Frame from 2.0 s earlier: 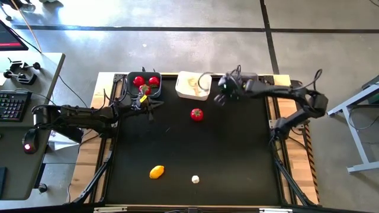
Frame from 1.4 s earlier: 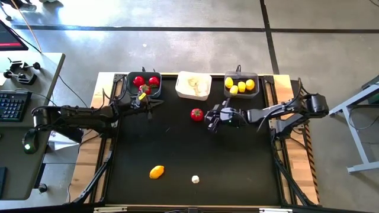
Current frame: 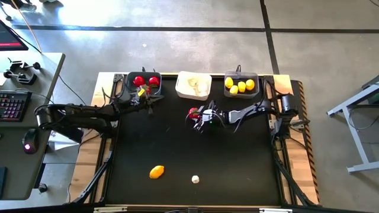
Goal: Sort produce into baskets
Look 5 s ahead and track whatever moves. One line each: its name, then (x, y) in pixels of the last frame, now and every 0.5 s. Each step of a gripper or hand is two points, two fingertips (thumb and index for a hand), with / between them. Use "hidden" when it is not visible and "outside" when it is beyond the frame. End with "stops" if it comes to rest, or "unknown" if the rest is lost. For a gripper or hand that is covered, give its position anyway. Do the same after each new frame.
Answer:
red tomato: (194, 114) (174, 108) (161, 96) (152, 86) (153, 86) (153, 86) (154, 88) stops
left gripper: (164, 97)/(164, 96) (154, 88)/(153, 87) (145, 81)/(144, 80) (139, 76)/(137, 75) (139, 76)/(138, 75) (140, 77)/(138, 76) (140, 77)/(139, 76) (141, 78)/(140, 77) stops
right gripper: (191, 119)/(192, 109) (172, 114)/(174, 103) (159, 102)/(160, 92) (150, 92)/(151, 82) (150, 92)/(152, 82) (150, 92)/(152, 82) (150, 94)/(152, 82) (150, 94)/(151, 82) (152, 95)/(152, 84) (154, 97)/(155, 86) (157, 99)/(158, 89)

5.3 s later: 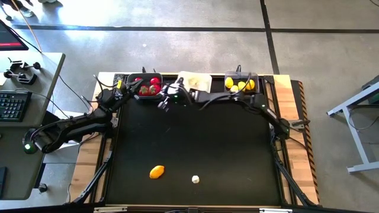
yellow lemon: (157, 172) (157, 172) (157, 172) (157, 172) hidden hidden hidden hidden hidden hidden (177, 137)
left gripper: (143, 80)/(142, 79) (152, 90)/(152, 89) (156, 108)/(156, 106) (158, 128)/(159, 124) (158, 148)/(162, 141) (158, 167)/(166, 157) (157, 178)/(166, 167) (154, 177)/(162, 168) (158, 173)/(165, 165) (165, 165)/(171, 157) (176, 142)/(179, 134)
right gripper: (159, 100)/(159, 91) (179, 105)/(179, 96) (188, 109)/(188, 100) (192, 112)/(191, 102) (191, 113)/(190, 103) (190, 115)/(189, 104) (190, 115)/(189, 105) (190, 115)/(189, 105) (190, 117)/(188, 108) (189, 117)/(187, 110) (188, 112)/(187, 107)

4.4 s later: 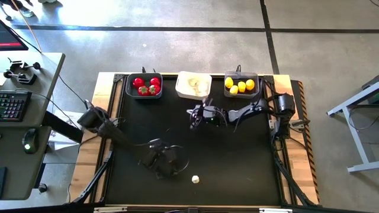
yellow lemon: hidden (175, 141) (182, 120) (181, 104) (181, 103) (182, 98) (185, 97) (189, 96) hidden hidden hidden
left gripper: (162, 170)/(169, 162) (175, 146)/(178, 138) (181, 124)/(182, 117) (179, 108)/(180, 101) (179, 106)/(180, 100) (181, 102)/(180, 95) (184, 102)/(182, 95) (187, 102)/(184, 94) (186, 101)/(183, 93) (184, 101)/(180, 91) (183, 101)/(179, 91)
right gripper: (189, 118)/(187, 111) (189, 112)/(187, 107) (186, 109)/(185, 106) (188, 102)/(189, 98) (186, 104)/(190, 94) (184, 104)/(192, 95) (185, 102)/(193, 95) (186, 100)/(193, 95) (197, 96)/(203, 91) (215, 92)/(219, 86) (225, 89)/(228, 83)

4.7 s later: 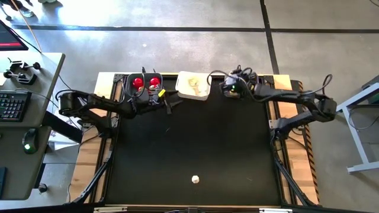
white garlic bulb: (195, 179) (195, 179) (195, 179) (195, 179) (195, 179) (195, 179) (195, 179) (195, 179) (195, 179) (196, 177) (190, 137)
left gripper: (183, 101)/(179, 91) (183, 101)/(179, 91) (183, 102)/(180, 92) (183, 101)/(180, 92) (182, 102)/(179, 95) (181, 106)/(180, 104) (182, 112)/(182, 110) (182, 113)/(182, 111) (182, 111)/(182, 110) (182, 112)/(182, 111) (177, 110)/(176, 108)
right gripper: (223, 90)/(225, 83) (226, 89)/(229, 82) (229, 87)/(233, 81) (225, 88)/(230, 82) (210, 103)/(215, 95) (198, 137)/(205, 130) (198, 170)/(199, 163) (197, 180)/(195, 172) (195, 182)/(192, 175) (195, 180)/(192, 174) (190, 140)/(189, 134)

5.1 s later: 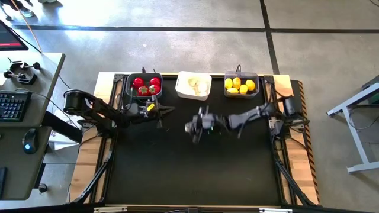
white garlic bulb: (188, 127) hidden hidden hidden hidden hidden (185, 86) stops
left gripper: (175, 109)/(175, 108) (171, 104)/(171, 103) (169, 102)/(168, 101) (169, 102)/(169, 101) (169, 102)/(168, 101) (168, 102)/(167, 101) (166, 102)/(165, 101) (165, 103)/(165, 102) (162, 102)/(162, 101) (157, 98)/(156, 96) (148, 96)/(147, 95)
right gripper: (188, 131)/(188, 124) (188, 103)/(188, 97) (187, 87)/(187, 81) (184, 88)/(184, 82) (181, 90)/(182, 83) (177, 91)/(178, 85) (172, 97)/(173, 94) (196, 103)/(196, 101) (223, 105)/(223, 104) (237, 104)/(237, 103) (242, 103)/(243, 102)

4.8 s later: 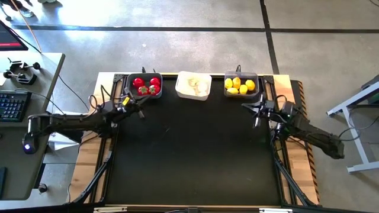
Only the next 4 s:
left gripper: (151, 96)/(150, 95) (144, 95)/(143, 94) (143, 97)/(142, 95) (144, 98)/(144, 97) (144, 98)/(144, 97) (146, 100)/(145, 99) stops
right gripper: (241, 105)/(242, 104) (244, 101)/(245, 99) (246, 98)/(246, 97) stops
human hand: outside outside outside outside (21, 174)/(18, 159) (29, 162)/(24, 145) (35, 153)/(30, 135) (36, 152)/(32, 135) (37, 150)/(33, 134)

